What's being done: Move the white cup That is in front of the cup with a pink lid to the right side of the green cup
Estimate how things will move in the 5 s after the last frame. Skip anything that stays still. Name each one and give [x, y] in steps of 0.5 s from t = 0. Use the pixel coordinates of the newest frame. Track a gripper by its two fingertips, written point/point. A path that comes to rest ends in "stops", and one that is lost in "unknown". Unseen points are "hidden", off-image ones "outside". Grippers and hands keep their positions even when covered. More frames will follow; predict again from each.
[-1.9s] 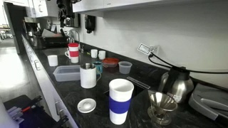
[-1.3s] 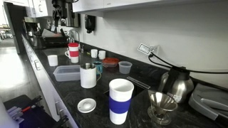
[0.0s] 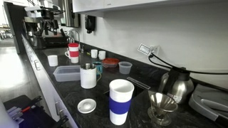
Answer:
small white mug: [53, 60] [53, 60] [53, 60] [53, 60] [53, 60] [53, 60] [50, 59] [51, 59] [54, 54] [54, 48] [54, 43]
gripper: [55, 35]/[47, 35] [55, 34]/[47, 34] [53, 43]/[45, 42] [54, 53]/[47, 51] [55, 58]/[48, 55] [54, 59]/[51, 57] [52, 58]/[52, 58] [52, 58]/[52, 57] [55, 51]/[55, 51] [54, 44]/[54, 44] [51, 36]/[51, 36]

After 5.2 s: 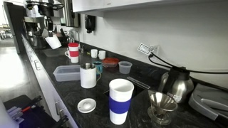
small white mug: [53, 42] [54, 42] [68, 44] [75, 46] [79, 46] [92, 43] [96, 46] [99, 51] [105, 64] [105, 67] [103, 63]
gripper: [51, 37]/[51, 37] [51, 37]/[51, 37] [66, 39]/[66, 39] [70, 40]/[70, 40] [72, 40]/[72, 40] [86, 37]/[86, 37] [90, 39]/[90, 39] [92, 42]/[92, 42] [98, 58]/[99, 58] [98, 60]/[99, 60] [97, 55]/[97, 55]

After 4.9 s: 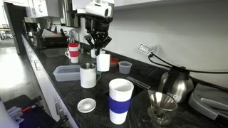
small white mug: [103, 63] [103, 65] [102, 68] [102, 68] [104, 69] [107, 71] [110, 73] [114, 76] stops
gripper: [97, 55]/[97, 55] [96, 58]/[96, 58] [96, 60]/[97, 60] [96, 60]/[96, 60] [96, 60]/[96, 60] [99, 62]/[99, 62] [106, 68]/[106, 68] [109, 71]/[109, 71] [105, 71]/[111, 71] [101, 67]/[113, 67] [101, 67]/[113, 67]

